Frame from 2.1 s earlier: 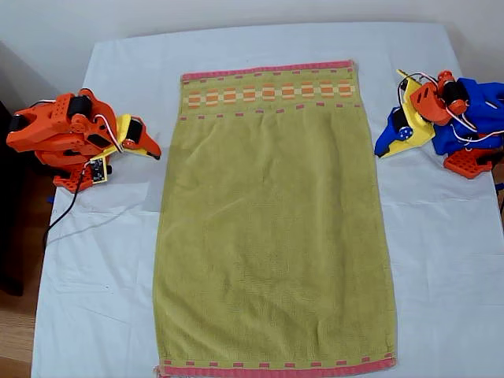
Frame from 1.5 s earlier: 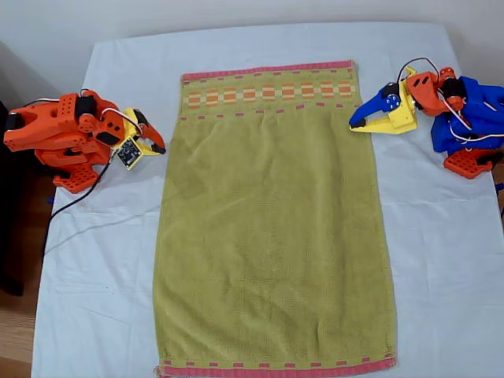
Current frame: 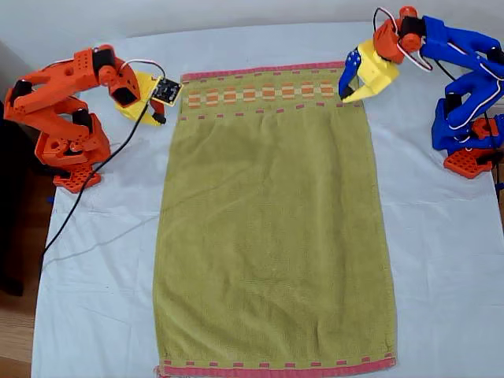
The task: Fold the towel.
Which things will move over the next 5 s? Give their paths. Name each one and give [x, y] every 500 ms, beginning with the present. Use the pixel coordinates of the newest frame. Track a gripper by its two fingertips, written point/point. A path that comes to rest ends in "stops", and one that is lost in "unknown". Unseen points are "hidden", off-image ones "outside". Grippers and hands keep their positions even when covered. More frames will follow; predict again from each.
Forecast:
left gripper: [159, 125]/[165, 122] [163, 106]/[170, 100] [171, 81]/[173, 71] [176, 83]/[177, 73] [182, 90]/[183, 76] [187, 96]/[187, 77] [190, 98]/[189, 77] [191, 98]/[189, 77] [191, 98]/[189, 79] [191, 98]/[190, 85] [191, 98]/[191, 90]
right gripper: [343, 102]/[341, 97] [318, 65]/[314, 54] [310, 46]/[302, 27] [304, 56]/[299, 39] [293, 79]/[287, 62] [285, 97]/[278, 79] [283, 101]/[276, 84] [281, 104]/[273, 87] [277, 109]/[269, 91] [274, 112]/[267, 94] [273, 111]/[266, 94]

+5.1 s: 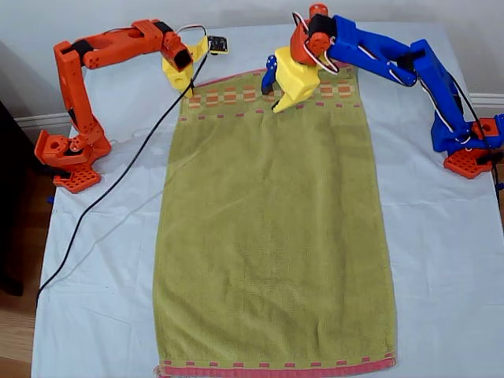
left gripper: [191, 98]/[191, 91] [191, 98]/[192, 93] [191, 98]/[192, 93] [191, 98]/[192, 93] [191, 98]/[192, 93] [191, 98]/[192, 93] [191, 98]/[192, 93] [191, 98]/[192, 93] [191, 98]/[192, 93] [188, 101]/[190, 95] [173, 93]/[176, 87]
right gripper: [273, 111]/[265, 94] [302, 83]/[296, 68] [314, 58]/[314, 41] [325, 65]/[324, 46] [334, 78]/[332, 57] [339, 85]/[336, 61] [339, 82]/[337, 63] [338, 77]/[337, 63] [338, 78]/[337, 70] [335, 80]/[334, 72] [321, 68]/[320, 61]

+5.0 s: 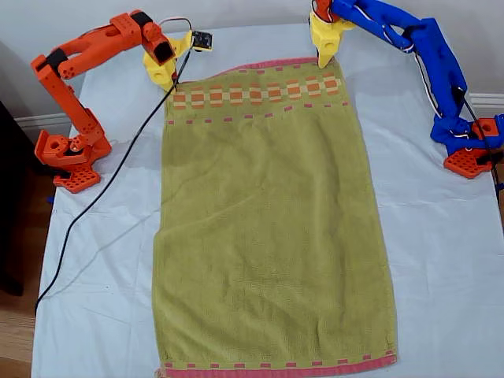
green towel with pink trim: [269, 224] [262, 217] [263, 220] [261, 233] [263, 256] [266, 268] [270, 272] [272, 275] [272, 280] stops
left gripper: [173, 93]/[176, 87] [158, 80]/[163, 75] [156, 90]/[160, 84] [134, 118]/[143, 110] [129, 157]/[139, 152] [136, 196]/[146, 191] [149, 233]/[160, 227] [159, 265]/[171, 261] [154, 291]/[167, 289] [157, 317]/[169, 314] [169, 332]/[181, 330]
right gripper: [321, 68]/[320, 61] [311, 64]/[310, 57] [318, 74]/[317, 65] [331, 101]/[330, 90] [328, 140]/[327, 130] [337, 174]/[334, 164] [350, 205]/[347, 195] [358, 240]/[354, 230] [361, 264]/[357, 253] [361, 295]/[357, 283] [370, 306]/[368, 295]

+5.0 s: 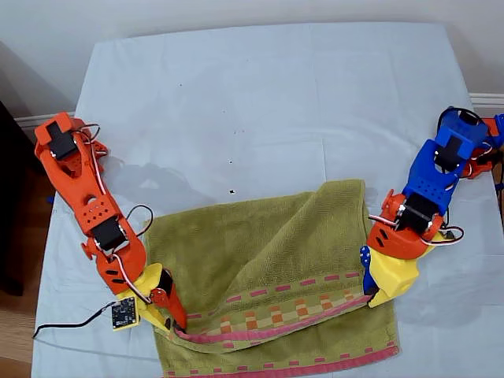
left gripper: [169, 332]/[181, 330] [179, 352]/[191, 351] [161, 374]/[188, 374] [159, 360]/[174, 361] [167, 331]/[173, 329] [177, 296]/[196, 278] [172, 278]/[199, 243] [154, 262]/[161, 233] [153, 265]/[157, 235] [153, 267]/[153, 237] [153, 269]/[150, 240]
right gripper: [370, 306]/[368, 295] [374, 319]/[372, 308] [376, 327]/[357, 284] [358, 306]/[342, 274] [334, 277]/[322, 254] [325, 245]/[311, 214] [335, 224]/[319, 183] [336, 221]/[321, 182] stops

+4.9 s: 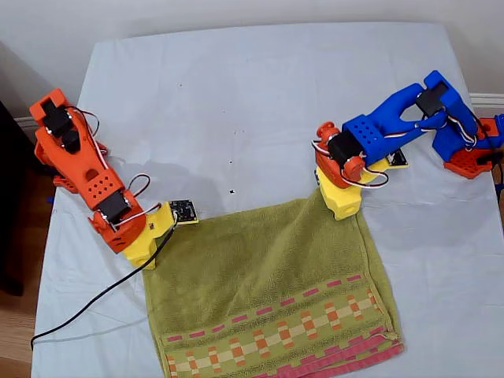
green towel with pink trim: [270, 288] [270, 289] [271, 289] [271, 289] [271, 289] [271, 289] [269, 287] [263, 250] [260, 223] [253, 214] [253, 223]
left gripper: [153, 269]/[150, 239] [154, 267]/[151, 245] [155, 265]/[153, 251] [155, 264]/[154, 255] [155, 264]/[154, 255] [154, 263]/[154, 254] [151, 258]/[152, 250] [148, 203]/[150, 196] [147, 168]/[149, 160] [142, 159]/[144, 147] [140, 177]/[144, 160]
right gripper: [337, 220]/[321, 185] [334, 222]/[319, 187] [332, 223]/[316, 190] [331, 221]/[318, 191] [334, 213]/[324, 191] [337, 207]/[329, 192] [334, 208]/[331, 198] [358, 168]/[354, 159] [366, 146]/[363, 137] [366, 146]/[363, 137] [371, 171]/[368, 160]

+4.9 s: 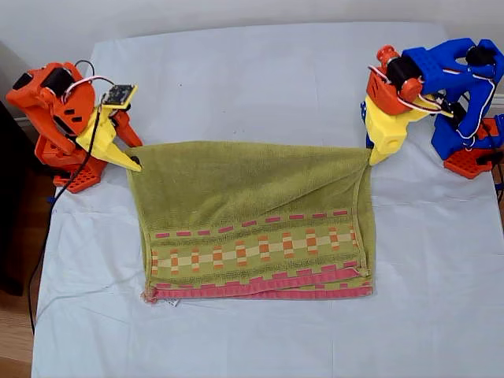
green towel with pink trim: [253, 220] [254, 231] [254, 241] [255, 251] stops
left gripper: [140, 171]/[143, 154] [140, 200]/[149, 184] [140, 228]/[154, 214] [139, 257]/[159, 244] [141, 255]/[160, 241] [141, 249]/[148, 245] [143, 247]/[149, 242] [147, 243]/[153, 238] [153, 239]/[159, 235] [158, 241]/[164, 237] [158, 245]/[165, 241]
right gripper: [372, 165]/[369, 154] [366, 198]/[360, 181] [361, 231]/[351, 208] [355, 264]/[343, 235] [354, 256]/[345, 236] [352, 233]/[349, 227] [333, 169]/[329, 165] [329, 92]/[325, 87] [345, 129]/[342, 125] [351, 127]/[348, 122] [354, 134]/[352, 129]

